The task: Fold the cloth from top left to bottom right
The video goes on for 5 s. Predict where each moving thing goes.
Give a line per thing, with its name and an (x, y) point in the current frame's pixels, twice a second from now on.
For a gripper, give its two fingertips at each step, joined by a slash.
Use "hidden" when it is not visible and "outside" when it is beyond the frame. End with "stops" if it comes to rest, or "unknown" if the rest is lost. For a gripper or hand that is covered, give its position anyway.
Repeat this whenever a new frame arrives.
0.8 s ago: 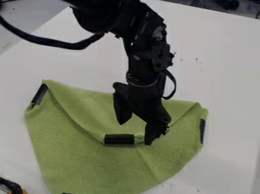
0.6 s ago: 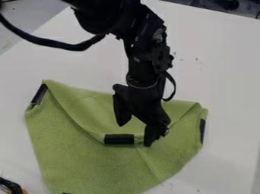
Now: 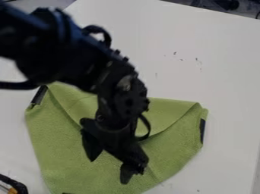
green cloth with black tape: (109, 139) (109, 138) (109, 138) (109, 138) (109, 139) (109, 139) (109, 139) (109, 139) (109, 139) (113, 132) (118, 121)
black robot gripper: (92, 161)/(124, 183) outside outside outside (111, 164)/(119, 168) (116, 152)/(128, 155) (95, 190)/(128, 192) outside outside outside (125, 117)/(130, 122)

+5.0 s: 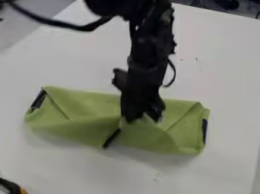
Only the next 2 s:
black robot gripper: (125, 117)/(130, 122) (130, 102)/(138, 108) (127, 98)/(140, 113) (125, 88)/(139, 108) (131, 76)/(150, 96)

